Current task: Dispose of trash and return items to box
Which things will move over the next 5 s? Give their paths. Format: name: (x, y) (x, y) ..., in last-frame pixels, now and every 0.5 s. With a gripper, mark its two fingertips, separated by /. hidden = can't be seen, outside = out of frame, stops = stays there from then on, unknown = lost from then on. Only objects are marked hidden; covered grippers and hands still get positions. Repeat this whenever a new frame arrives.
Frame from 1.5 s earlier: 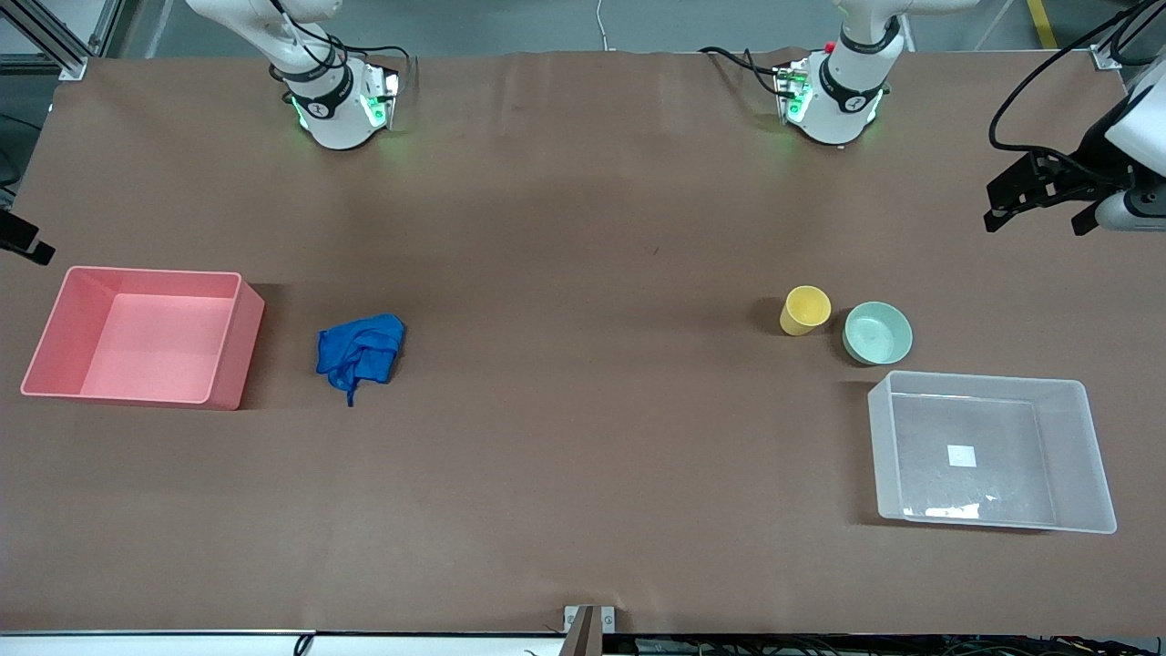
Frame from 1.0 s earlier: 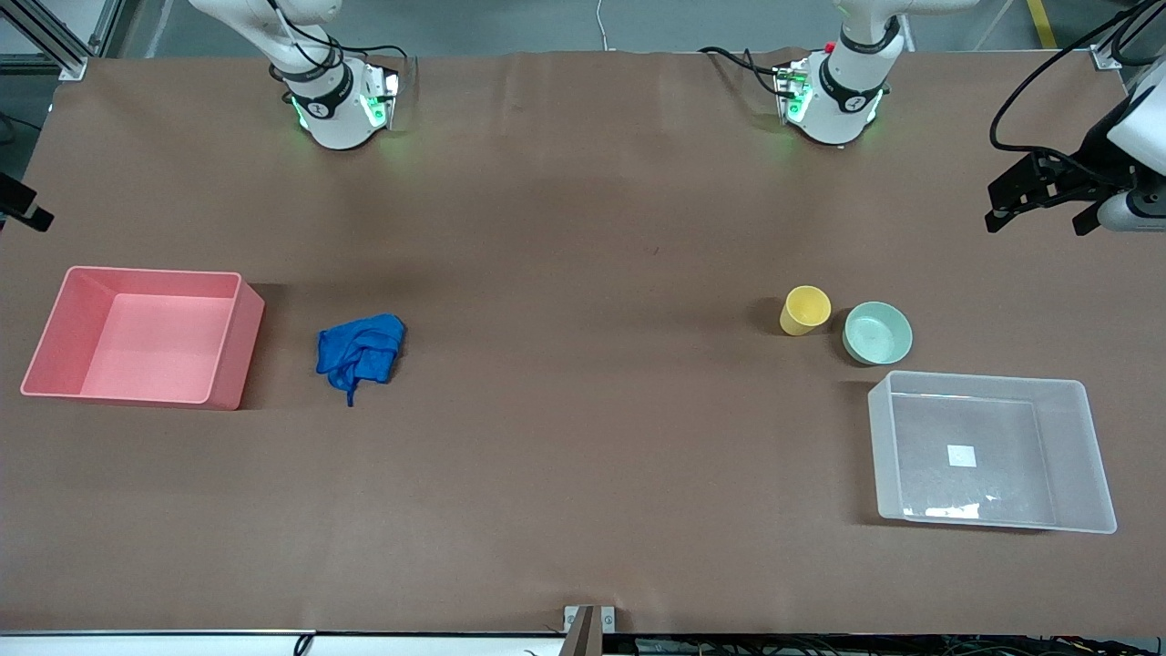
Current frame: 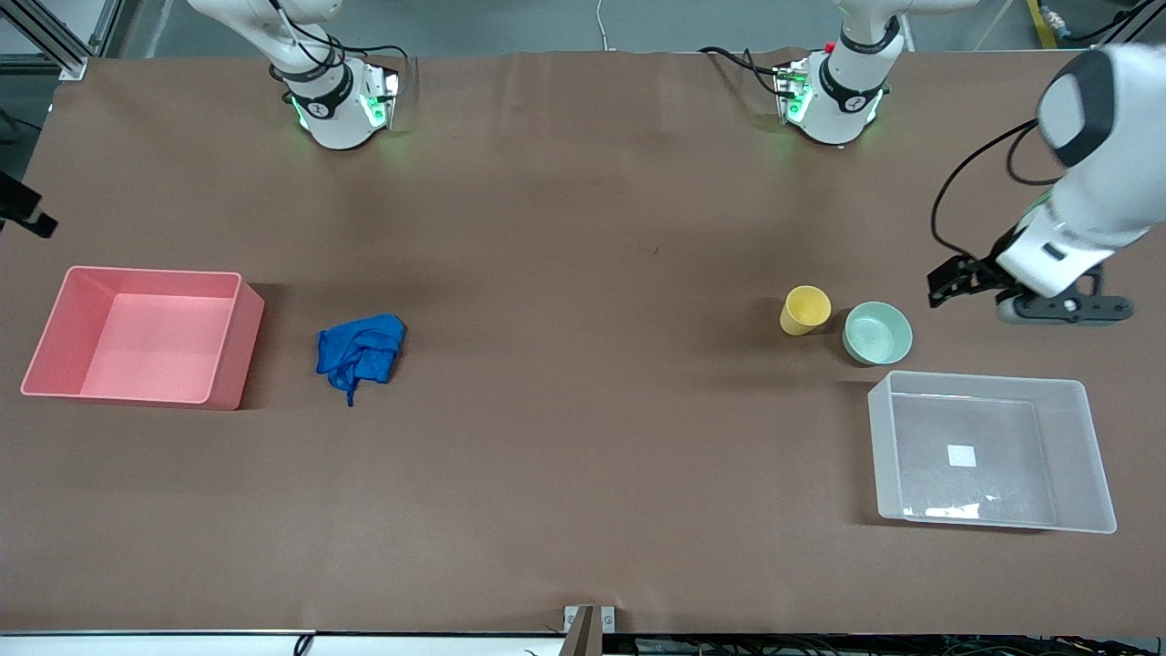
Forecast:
crumpled blue cloth: (361, 352) (361, 352) (361, 352) (361, 352) (360, 352) (338, 345) (263, 322) (104, 300) (179, 317) (184, 323) (190, 328)
mint green bowl: (878, 333) (878, 333) (878, 333) (878, 333) (889, 320) (922, 318) (968, 374) (991, 422) (962, 436) (956, 439) (951, 442)
robot's left gripper: (933, 304)/(995, 306) (901, 322)/(952, 323) (880, 335)/(927, 334) (890, 335)/(912, 334) (907, 328)/(910, 328) (948, 310)/(952, 310) (997, 384)/(1002, 384) (1010, 429)/(1013, 429) (986, 443)/(990, 443) (974, 449)/(984, 449) (1003, 449)/(1057, 454)
robot's right gripper: outside/(53, 230) (223, 294)/(286, 299) (308, 335)/(359, 339) (320, 349)/(368, 353) (331, 351)/(369, 354) (341, 352)/(347, 353) (248, 322)/(256, 323) (80, 304)/(89, 304) (165, 321)/(171, 321) (163, 331)/(190, 330) (49, 322)/(110, 325)

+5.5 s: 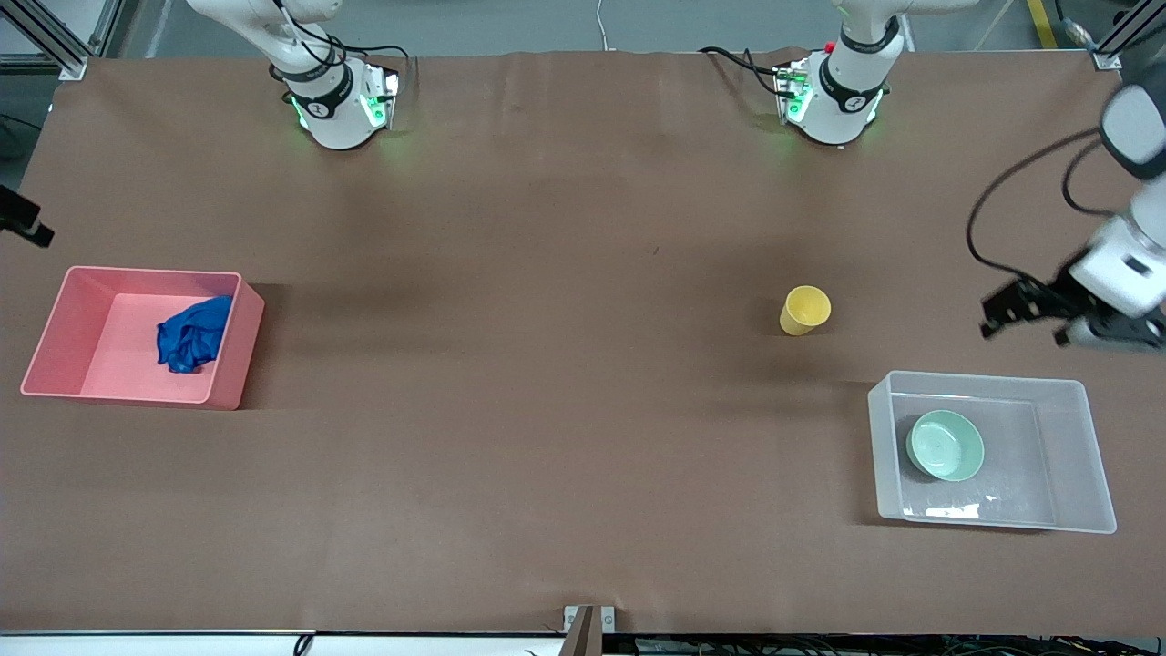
yellow cup: (805, 310) (805, 310) (805, 310) (805, 310) (804, 310) (805, 308) (814, 307) (878, 337) (951, 387) (969, 425) (965, 442)
robot's left gripper: (983, 331)/(1050, 338) (906, 269)/(966, 276) (841, 295)/(893, 304) (812, 319)/(858, 329) (810, 317)/(841, 324) (817, 316)/(819, 316) (828, 312)/(830, 312) (898, 344)/(900, 344) (971, 392)/(973, 393) (998, 432)/(1001, 432) (976, 444)/(978, 444)
robot's right gripper: outside/(45, 238) outside/(30, 217) outside/(40, 222) stops

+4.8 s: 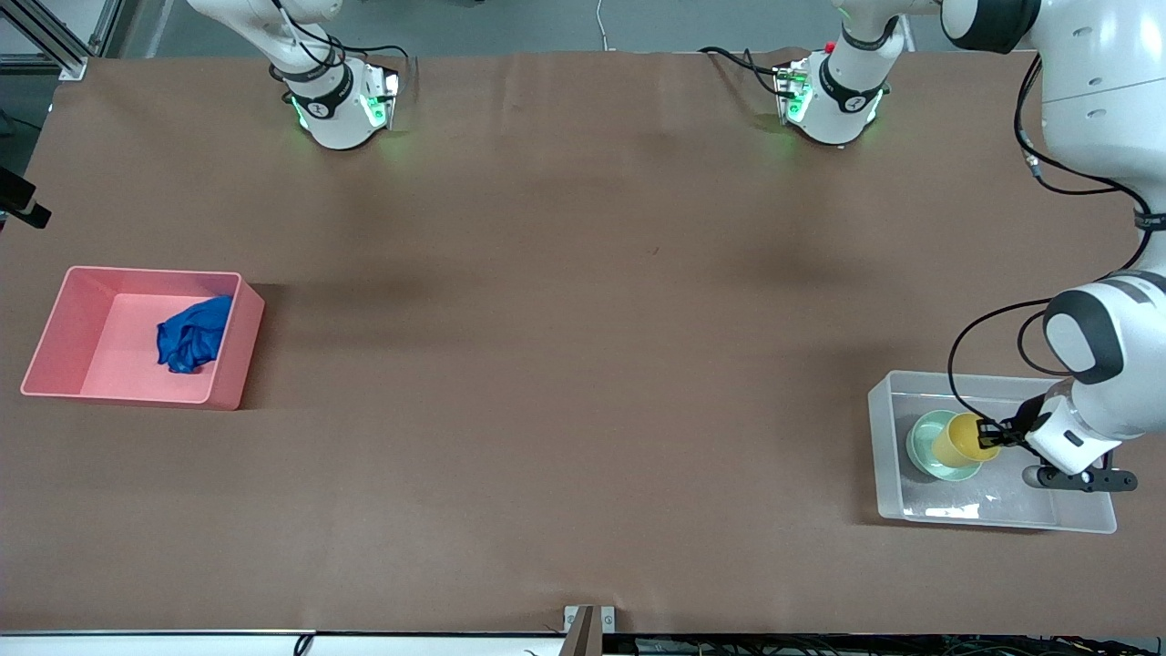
robot's left gripper: (984, 444)/(986, 444) (979, 449)/(985, 449) (991, 453)/(1036, 456) (1017, 362)/(1090, 372) (980, 283)/(1058, 295) (990, 249)/(1073, 257) (967, 244)/(1047, 251) (965, 245)/(1044, 249) (976, 247)/(1054, 250) stops

